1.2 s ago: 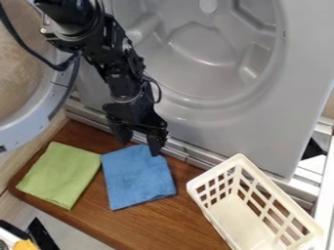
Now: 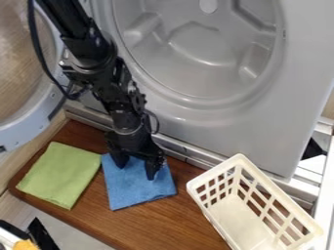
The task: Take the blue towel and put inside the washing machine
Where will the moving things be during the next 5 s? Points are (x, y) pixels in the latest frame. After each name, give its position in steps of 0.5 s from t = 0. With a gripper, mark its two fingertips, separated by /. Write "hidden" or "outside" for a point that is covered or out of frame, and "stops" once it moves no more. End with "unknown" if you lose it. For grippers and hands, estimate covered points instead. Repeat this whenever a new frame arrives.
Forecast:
blue towel: (137, 176) (138, 176) (139, 175) (140, 176) (140, 180) (149, 162) (160, 137) (172, 115) (185, 93) (194, 81) (198, 78)
black robot gripper: (121, 168)/(150, 180) (125, 172)/(152, 183) (132, 172)/(148, 181) (136, 175)/(145, 180) (136, 180)/(143, 183) (145, 161)/(151, 164) (154, 135)/(160, 138) (167, 116)/(173, 119) (180, 97)/(187, 100) (187, 85)/(197, 89) (187, 80)/(207, 86)

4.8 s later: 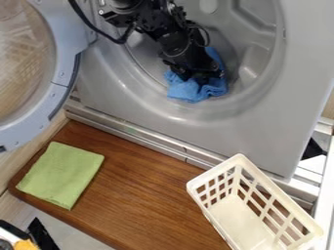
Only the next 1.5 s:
blue towel: (198, 77) (197, 79) (192, 82) (186, 86)
black robot gripper: (188, 80)/(202, 86) (183, 80)/(209, 85) (170, 75)/(199, 81) (158, 71)/(188, 78)

